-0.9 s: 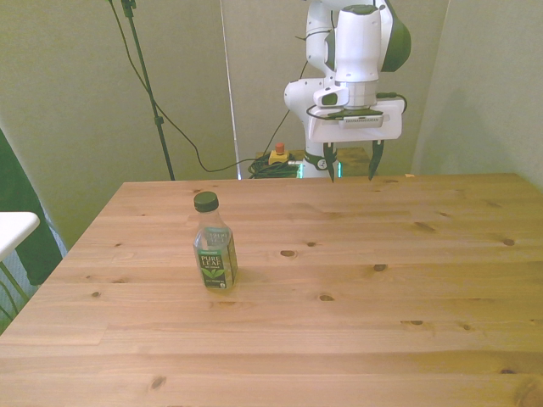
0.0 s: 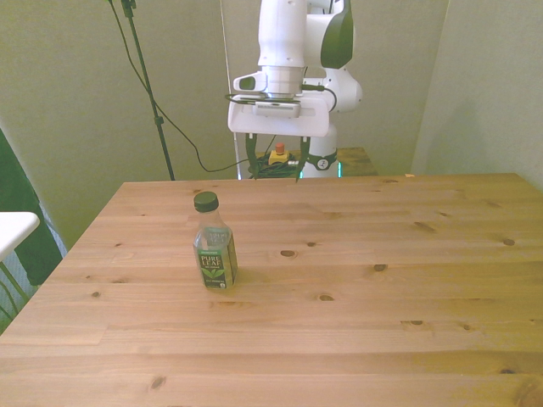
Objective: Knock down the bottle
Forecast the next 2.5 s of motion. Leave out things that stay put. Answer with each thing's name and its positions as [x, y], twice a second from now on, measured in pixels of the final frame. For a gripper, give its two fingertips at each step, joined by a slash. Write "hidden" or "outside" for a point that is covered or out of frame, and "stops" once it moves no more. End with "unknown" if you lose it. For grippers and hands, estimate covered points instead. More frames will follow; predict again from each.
robot gripper: [256, 178]/[297, 181] [216, 186]/[259, 191] [193, 191]/[228, 197] [198, 199]/[222, 203] [204, 207]/[216, 209] [208, 213]/[210, 214]

